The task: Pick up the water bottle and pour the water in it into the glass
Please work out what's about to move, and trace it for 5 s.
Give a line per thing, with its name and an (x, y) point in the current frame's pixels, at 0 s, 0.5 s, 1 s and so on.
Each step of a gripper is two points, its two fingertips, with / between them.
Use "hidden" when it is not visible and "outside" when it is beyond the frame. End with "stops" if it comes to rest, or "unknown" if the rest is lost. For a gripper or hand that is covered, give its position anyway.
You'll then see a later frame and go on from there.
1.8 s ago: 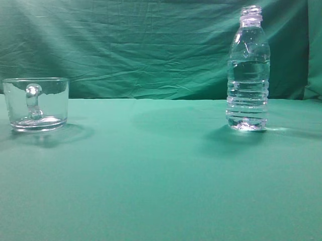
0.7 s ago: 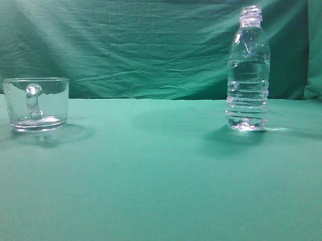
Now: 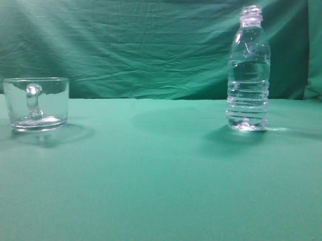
clear plastic water bottle: (249, 69) (249, 69) (249, 69) (249, 69) (249, 69) (248, 69) (248, 69) (239, 54) (205, 17) (159, 13) (120, 36)
robot's right gripper: outside outside outside (260, 26)/(300, 33) (238, 62)/(277, 68) (222, 81)/(255, 85) (228, 80)/(250, 82) (226, 77)/(245, 79) (191, 34)/(208, 32) (150, 22)/(164, 17) (115, 54)/(126, 45)

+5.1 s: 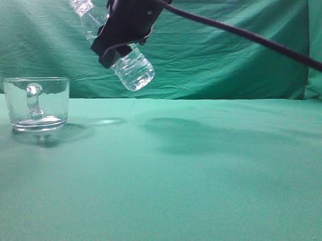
clear plastic water bottle: (111, 43) (96, 52) (91, 53) (90, 52) (92, 52) (93, 52) (93, 51) (93, 50) (105, 48) (139, 15) (168, 0)
robot's right gripper: (106, 62)/(118, 52) (95, 74)/(103, 61) (94, 70)/(96, 55) (96, 69)/(94, 53) (99, 68)/(94, 51) (100, 67)/(95, 51) (100, 67)/(95, 51) (100, 67)/(96, 51) (95, 65)/(104, 53) (133, 17)/(151, 14) outside

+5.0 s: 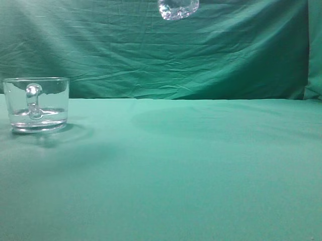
clear plastic water bottle: (170, 0) (252, 0) (270, 0) (248, 47) (245, 60) (247, 65) (249, 70) stops
robot's right gripper: outside outside outside/(266, 1) (228, 61)/(241, 61) (229, 77)/(243, 78) (231, 82)/(245, 82) (226, 67)/(256, 71) outside outside stops

